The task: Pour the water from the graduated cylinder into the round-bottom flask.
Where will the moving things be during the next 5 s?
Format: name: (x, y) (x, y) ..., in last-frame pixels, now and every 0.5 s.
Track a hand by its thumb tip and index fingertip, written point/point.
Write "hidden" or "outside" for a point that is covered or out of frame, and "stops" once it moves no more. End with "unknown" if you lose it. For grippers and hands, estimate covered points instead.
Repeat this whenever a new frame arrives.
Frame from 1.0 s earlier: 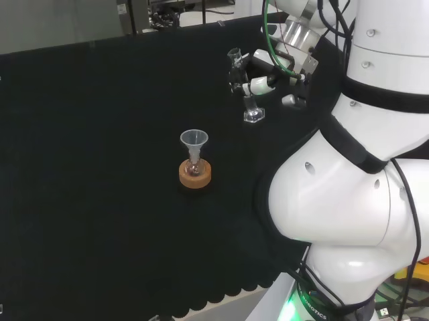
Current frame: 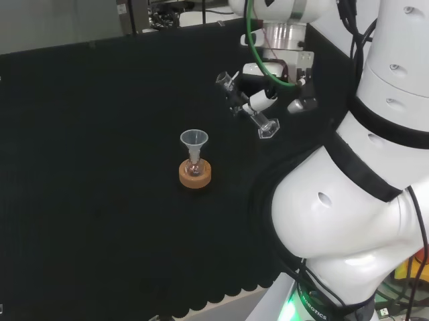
clear graduated cylinder: (247, 104) (248, 117) (249, 127) (247, 130) (245, 132) (243, 130) (243, 128) (242, 126) (241, 124) (240, 122) (240, 121)
robot hand: (234, 111)/(234, 94) (237, 124)/(234, 108) (239, 136)/(233, 121) (238, 141)/(230, 125) (237, 143)/(228, 127) (235, 142)/(226, 126) (235, 142)/(225, 126) (234, 140)/(224, 124) (233, 139)/(223, 124) stops

